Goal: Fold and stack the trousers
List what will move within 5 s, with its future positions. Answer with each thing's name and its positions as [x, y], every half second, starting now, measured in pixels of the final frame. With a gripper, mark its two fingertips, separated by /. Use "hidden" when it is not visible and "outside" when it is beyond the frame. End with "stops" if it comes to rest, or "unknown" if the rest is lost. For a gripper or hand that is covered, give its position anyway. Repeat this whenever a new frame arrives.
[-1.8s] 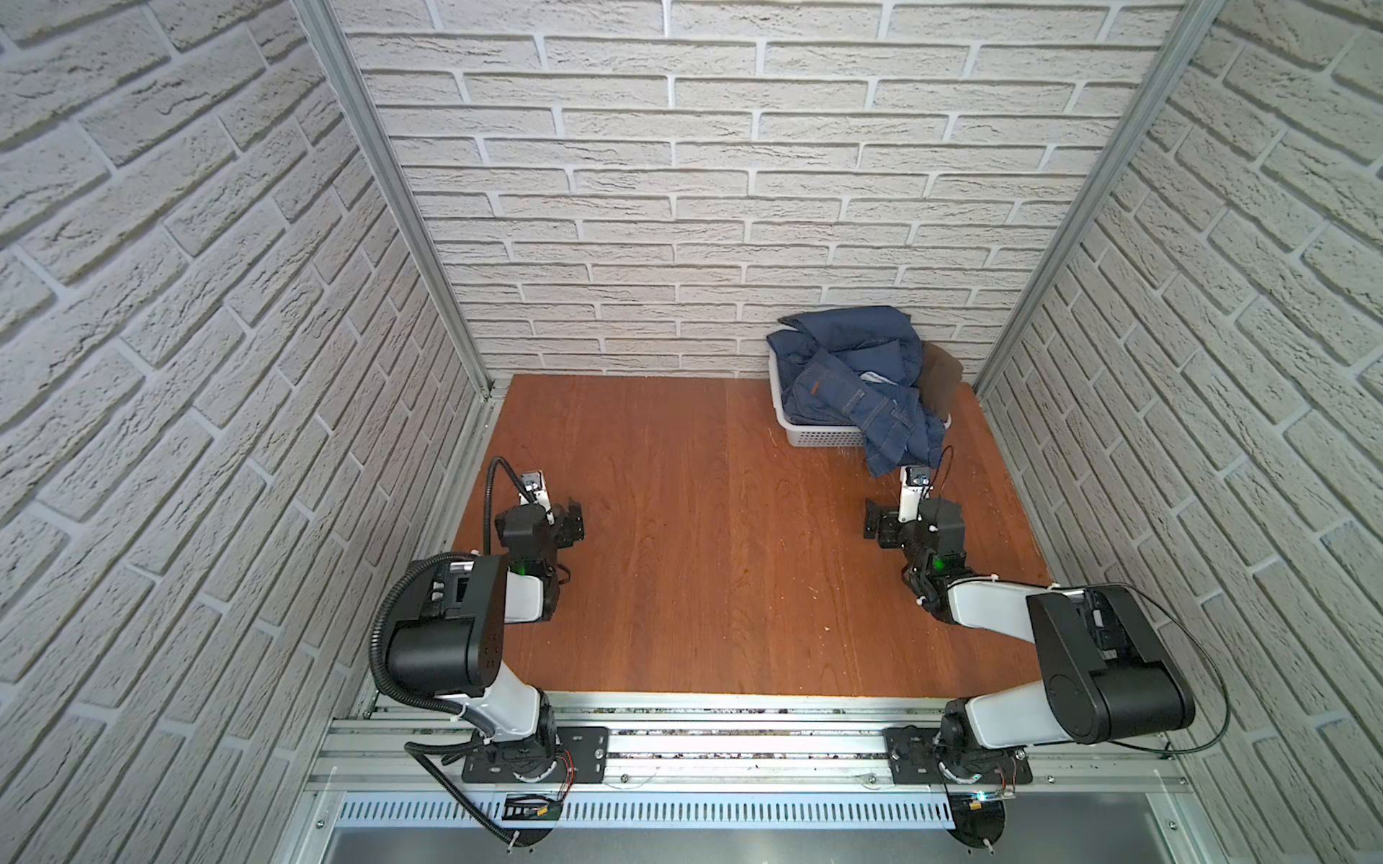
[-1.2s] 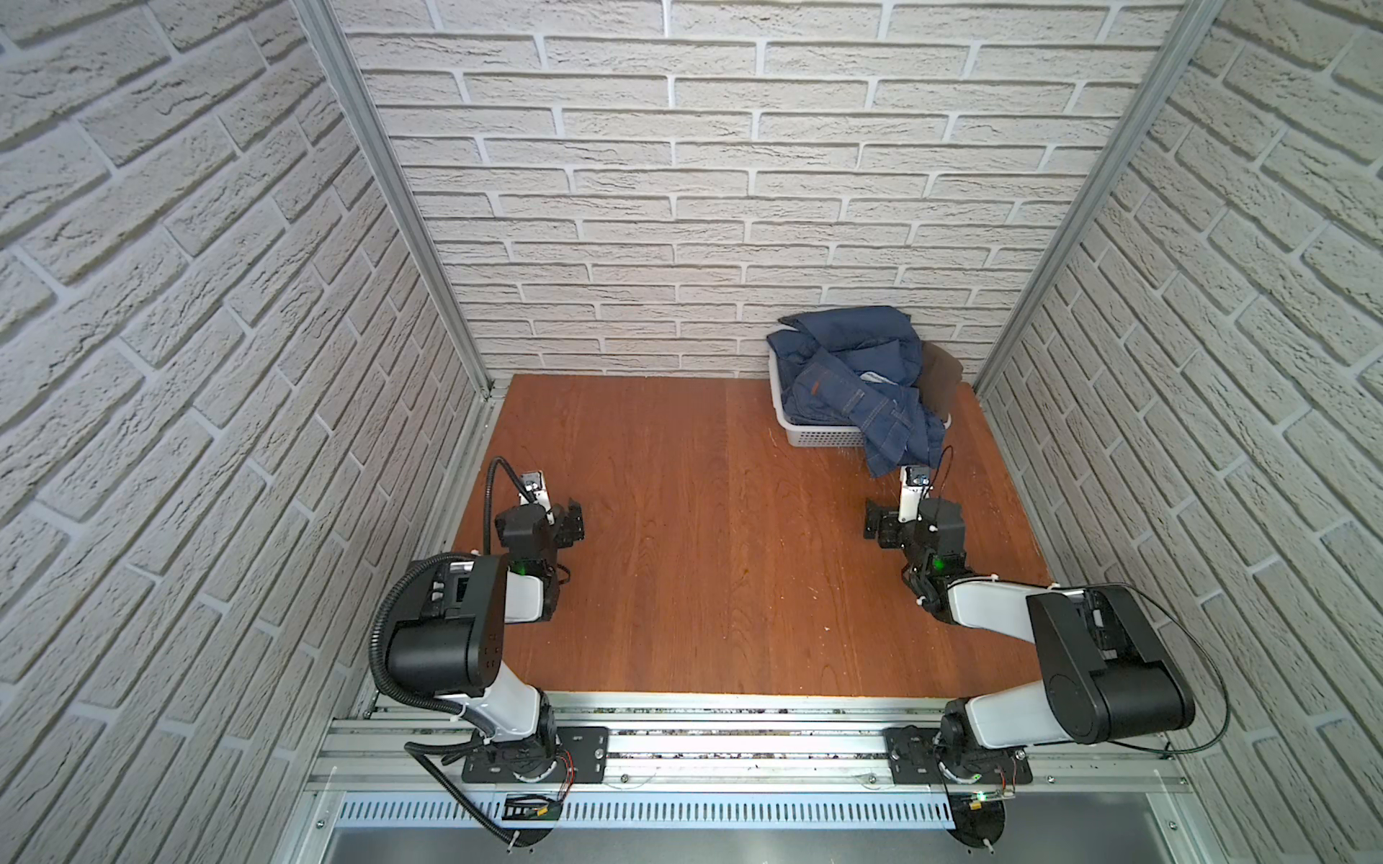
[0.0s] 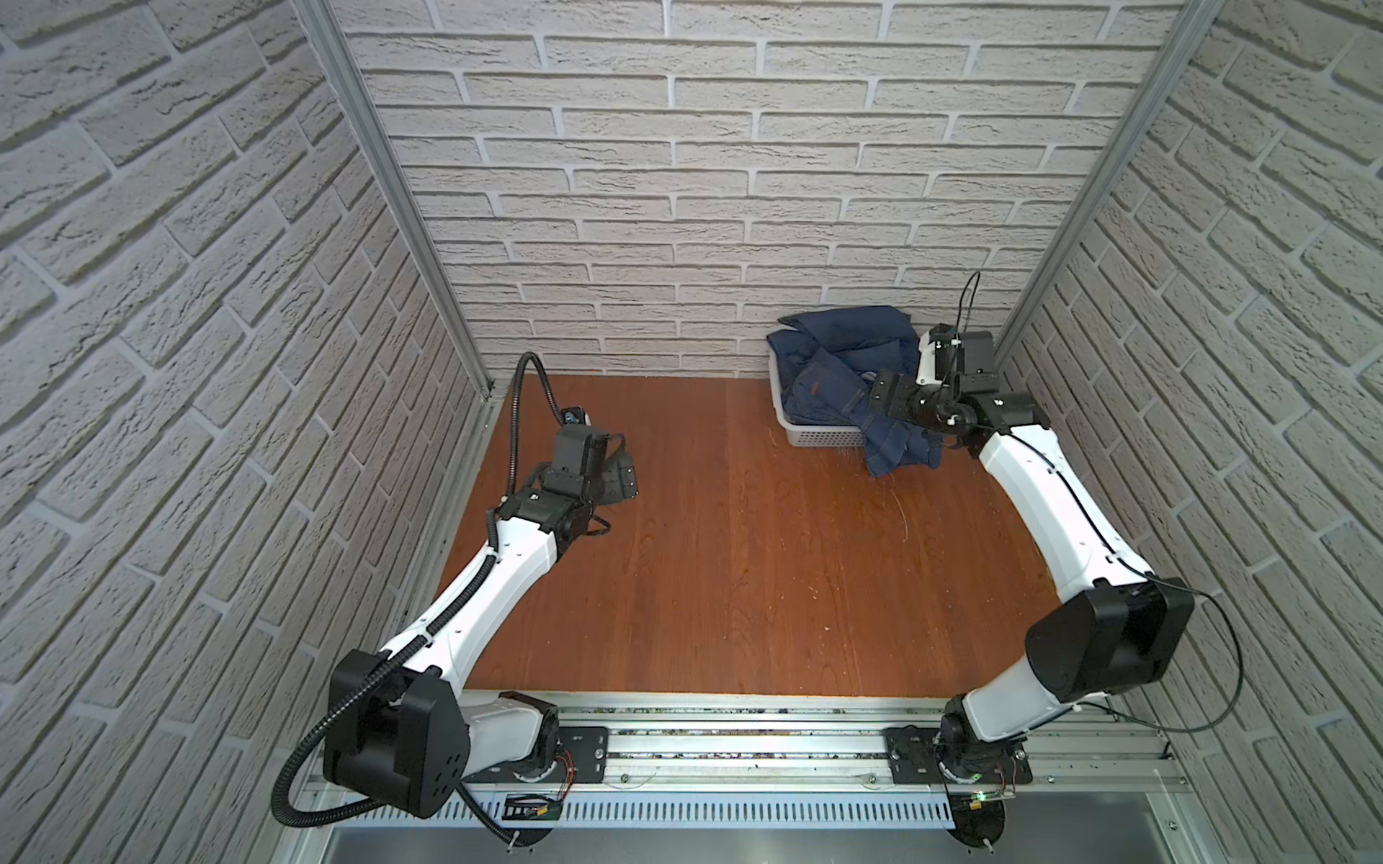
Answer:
blue jeans: [856, 382] [856, 382] [856, 382] [856, 382] [847, 376] [864, 244] [789, 249] [738, 282] [749, 448] [741, 565] [790, 573]
left gripper: [629, 458]/[635, 492] [653, 471]/[661, 505] [657, 473]/[666, 508] [659, 471]/[668, 505] [661, 467]/[670, 501] [644, 471]/[653, 510] [632, 484]/[638, 527] [622, 494]/[627, 539] [621, 496]/[628, 542] [624, 514]/[629, 558] [628, 541]/[629, 583]
right gripper: [882, 376]/[875, 408] [854, 374]/[849, 404] [836, 378]/[834, 406] [821, 387]/[821, 410] [843, 359]/[843, 372] [897, 186]/[903, 203] [813, 188]/[828, 195] [767, 196]/[787, 194] [827, 305]/[837, 309] [855, 447]/[856, 467] [933, 463]/[933, 495]

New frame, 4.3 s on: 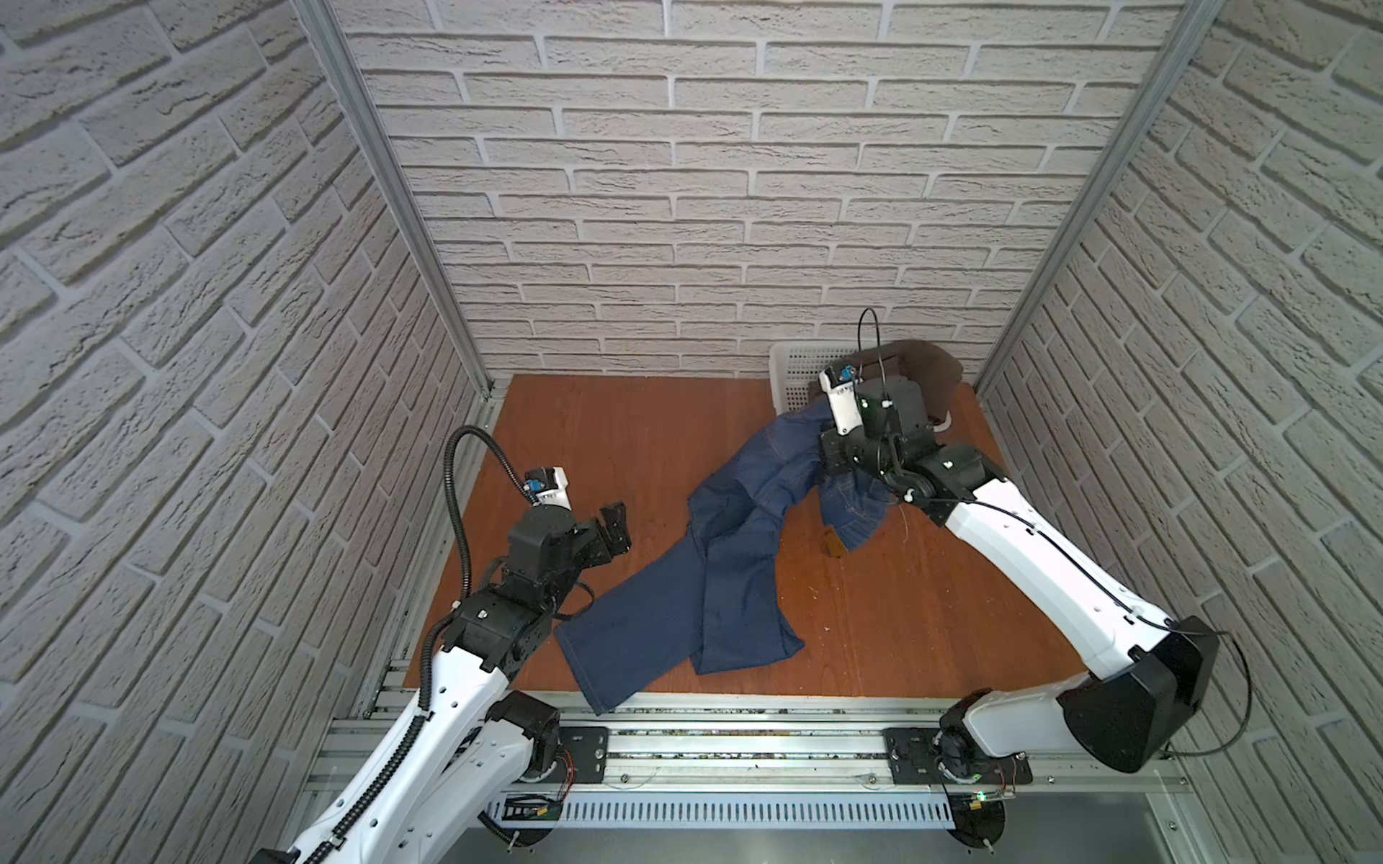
blue jeans: [722, 562] [770, 570] [801, 574] [804, 572] [804, 572] [804, 572] [801, 573] [799, 574] [792, 581] [784, 592] [784, 592]
left gripper: [622, 503]/[629, 549] [626, 530]/[629, 573] [655, 584]/[658, 619] [701, 650]/[709, 675] [709, 663]/[718, 687] [713, 661]/[718, 676] [672, 630]/[677, 643] [630, 599]/[636, 610] [580, 564]/[583, 574] [537, 536]/[535, 549] [523, 537]/[522, 550]
right gripper: [823, 441]/[826, 456] [902, 457]/[902, 484] [914, 478]/[911, 512] [858, 495]/[851, 529] [854, 495]/[845, 529] [856, 495]/[847, 529] [869, 496]/[862, 525] [882, 498]/[877, 521] [901, 492]/[894, 513] [912, 480]/[900, 503] [890, 480]/[883, 500]

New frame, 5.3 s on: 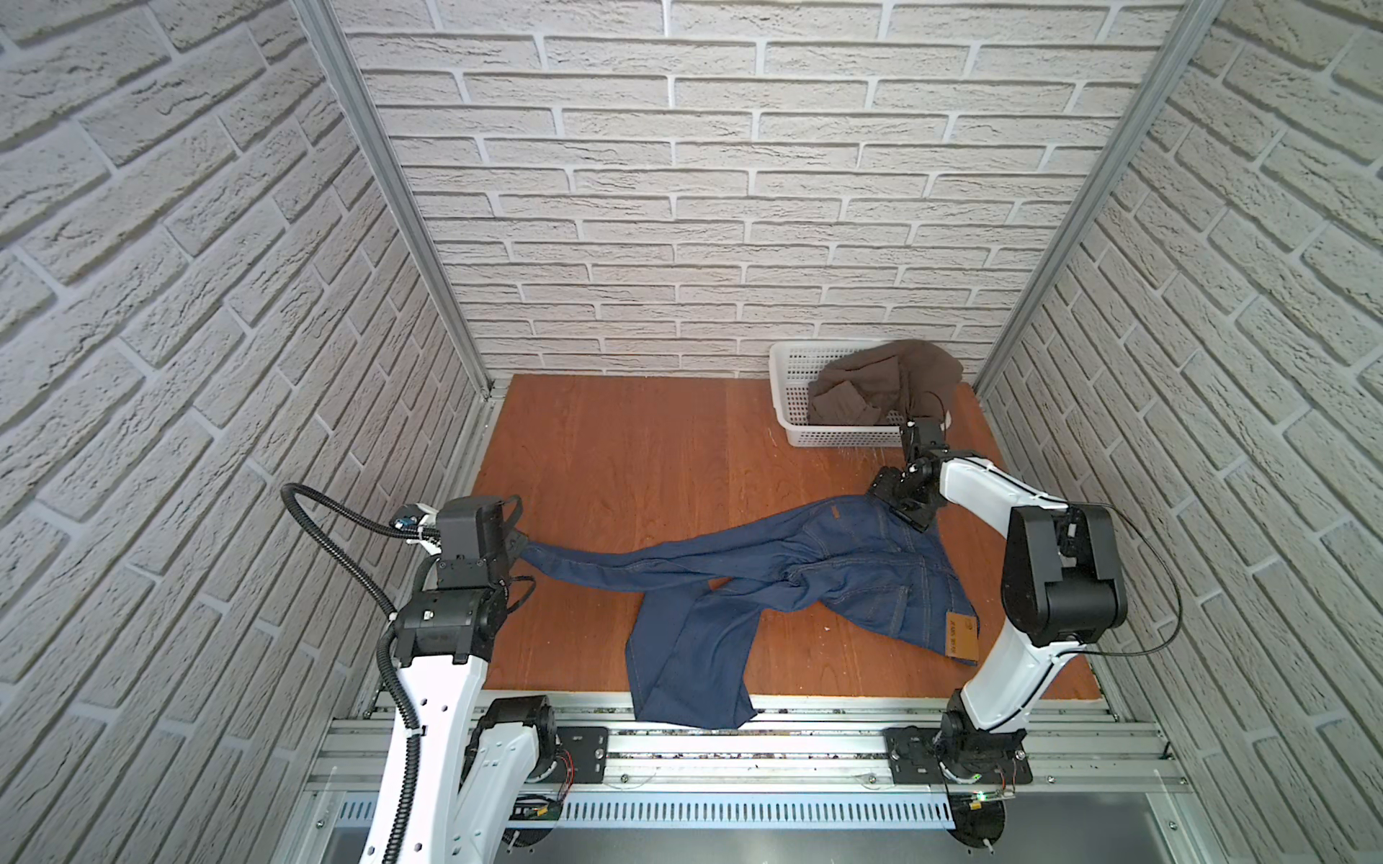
blue jeans: [784, 592] [782, 592] [780, 570] [777, 521] [774, 481] [776, 488] [784, 504] [789, 531] [789, 566] stops
left gripper: [514, 538]/[514, 551] [510, 544]/[510, 555] [497, 538]/[499, 551] [474, 459]/[475, 472] [458, 401]/[458, 414] [467, 440]/[467, 453] [484, 493]/[484, 506] [491, 562]/[490, 581] [500, 555]/[492, 598] [524, 553]/[511, 597] [528, 553]/[514, 595]
right gripper: [877, 480]/[873, 499] [882, 501]/[886, 512] [901, 451]/[905, 460] [918, 382]/[923, 392] [933, 336]/[937, 347] [941, 398]/[944, 408] [947, 470]/[949, 481] [966, 557]/[970, 572] [968, 562]/[982, 595] [932, 556]/[955, 591] [942, 554]/[961, 582]

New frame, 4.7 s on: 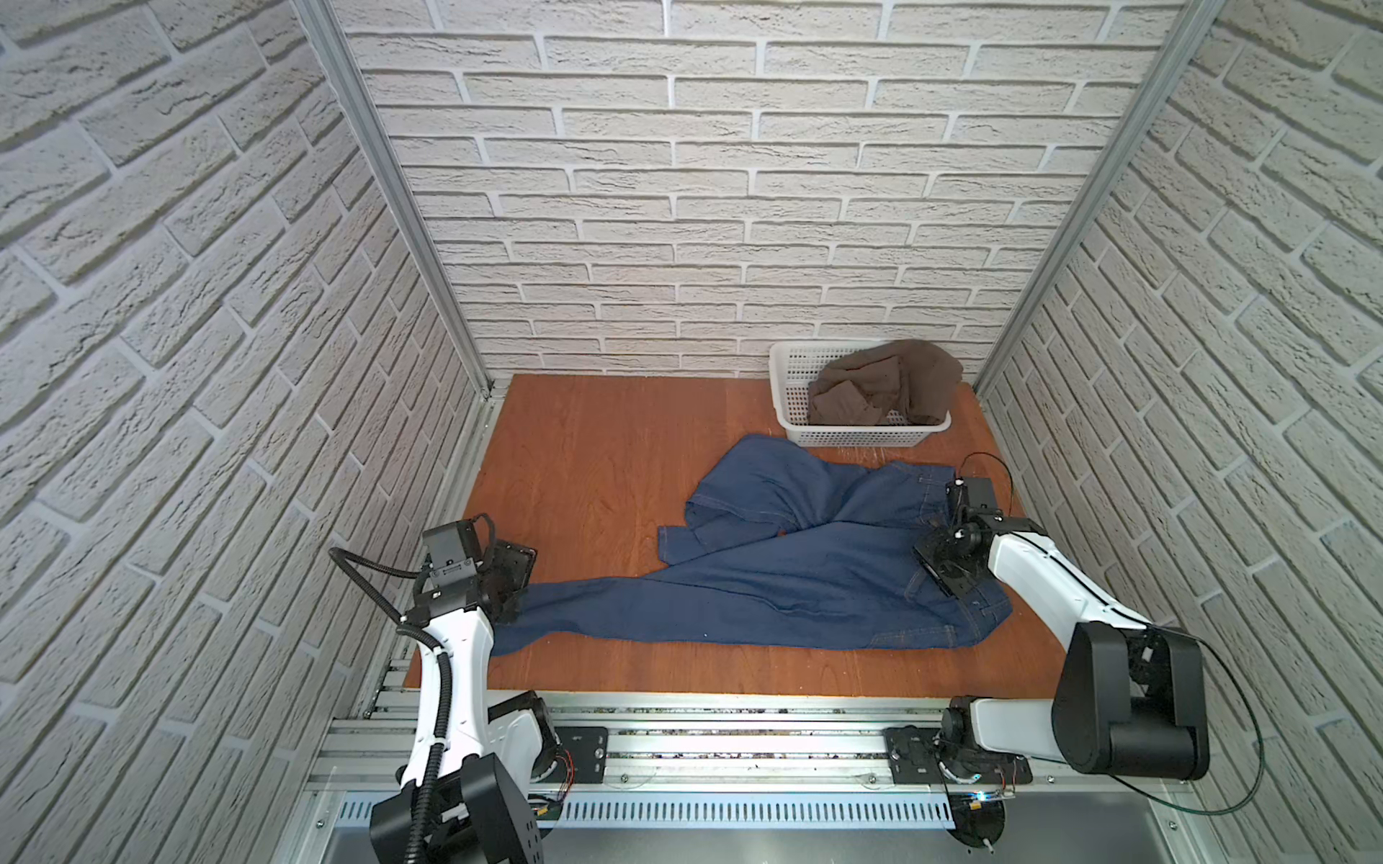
blue jeans: [793, 566] [791, 571] [811, 582] [815, 583] [815, 583] [788, 565] [763, 551] stops
left gripper: [534, 553]/[519, 596] [525, 553]/[511, 594] [589, 525]/[558, 574] [677, 533]/[653, 562] [699, 532]/[683, 554] [604, 449]/[593, 465] [514, 384]/[508, 395] [512, 404]/[505, 413] [511, 425]/[505, 434] stops
right gripper: [918, 553]/[944, 590] [958, 555]/[971, 577] [958, 575]/[981, 606] [949, 565]/[977, 601] [941, 556]/[969, 592] [924, 553]/[952, 590] [908, 549]/[938, 588] [923, 503]/[952, 540] [944, 477]/[972, 513] [958, 474]/[985, 508] [959, 471]/[985, 503]

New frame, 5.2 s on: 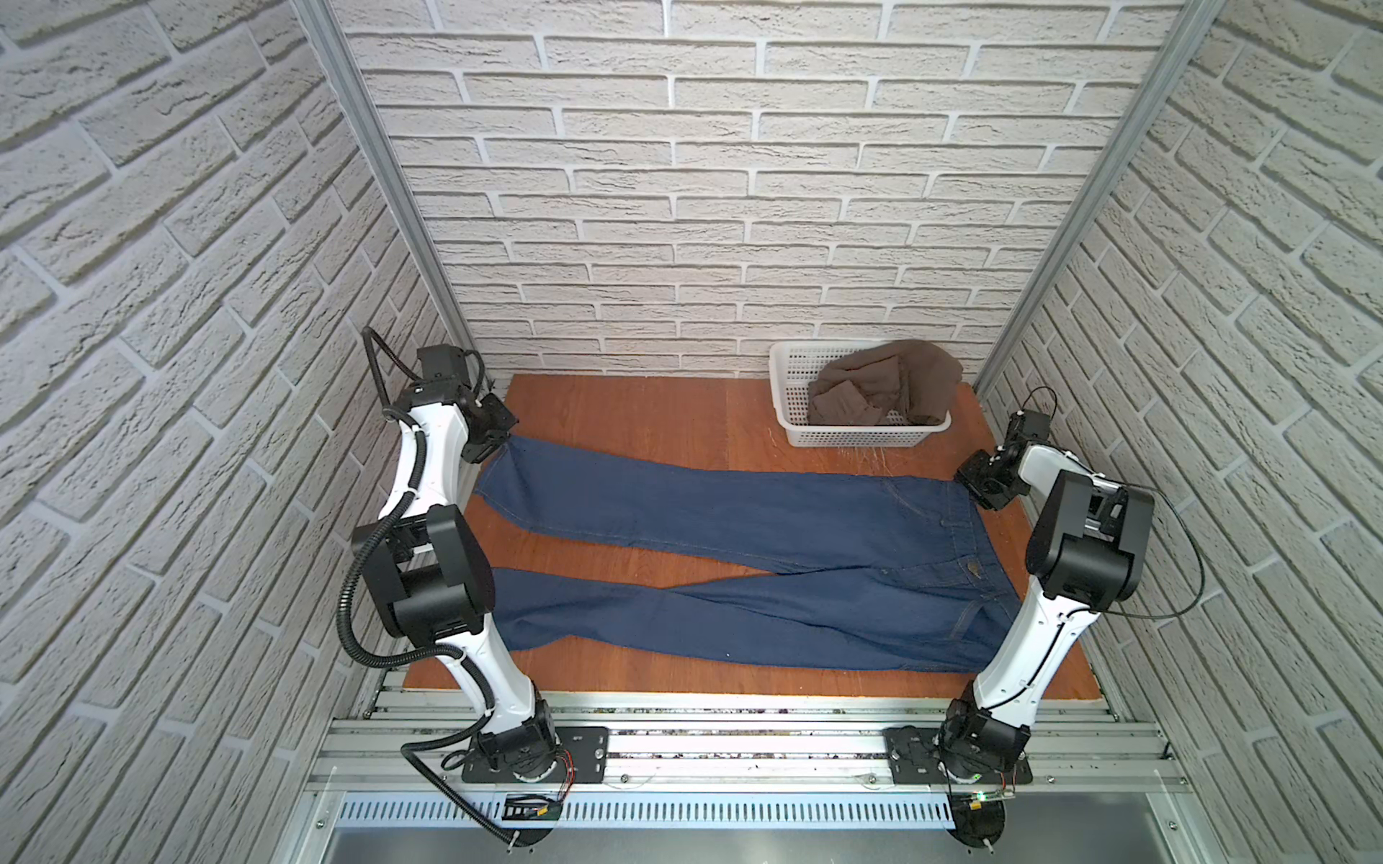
blue jeans: [769, 559] [769, 559] [769, 559] [767, 559] [767, 558] [753, 520] [723, 487] [753, 518] [782, 545] [776, 512] [784, 530]
left gripper: [512, 430]/[506, 438] [512, 430]/[506, 438] [510, 432]/[504, 441] [510, 434]/[504, 443] [506, 431]/[499, 440] [465, 397]/[459, 409] [406, 394]/[402, 409] [430, 416]/[426, 428] [452, 423]/[448, 434] [482, 385]/[476, 396] [514, 417]/[508, 425]
right gripper: [957, 471]/[983, 503] [953, 467]/[977, 497] [934, 472]/[952, 490] [937, 469]/[947, 481] [945, 462]/[952, 471] [985, 415]/[990, 426] [1048, 398]/[1053, 410] [1058, 428]/[1062, 440] [1039, 444]/[1043, 455] [1021, 427]/[1025, 438] [980, 426]/[986, 436]

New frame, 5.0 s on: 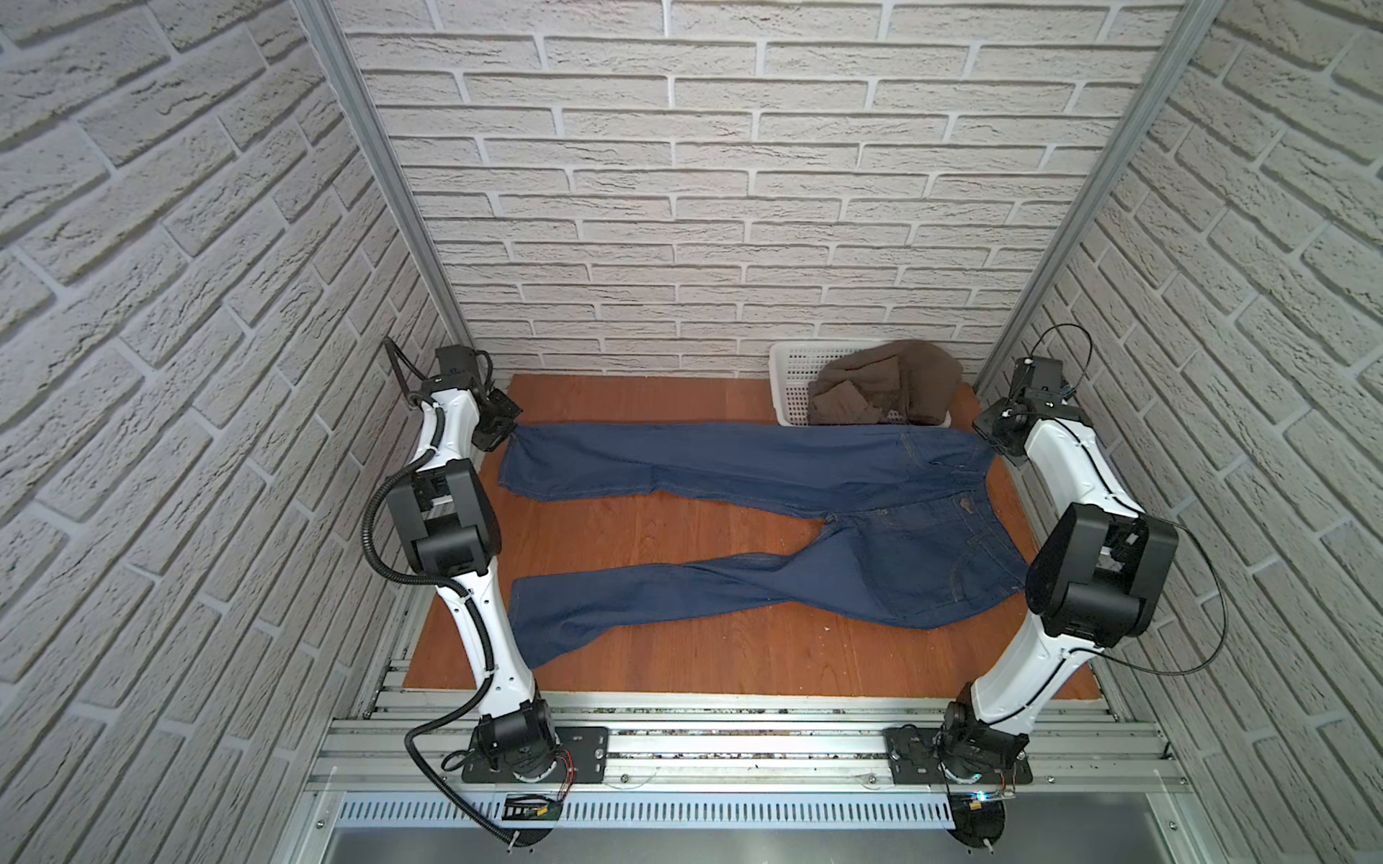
blue jeans: [784, 531] [773, 543] [788, 561] [781, 553] stops
left gripper: [516, 419]/[510, 428] [452, 442]/[447, 452] [488, 457]/[481, 465] [509, 440]/[502, 448] [519, 435]/[513, 443] [510, 406]/[493, 425] [518, 461]/[490, 493] [550, 561]/[516, 601] [571, 588]/[540, 627] [538, 580]/[527, 596] [534, 553]/[527, 566]
right gripper: [977, 426]/[983, 436] [1046, 474]/[1050, 487] [1014, 464]/[1021, 475] [961, 458]/[969, 469] [954, 439]/[966, 454] [972, 419]/[991, 443] [943, 458]/[971, 487] [889, 524]/[922, 553] [877, 543]/[911, 573] [885, 548]/[918, 578] [892, 552]/[924, 583]

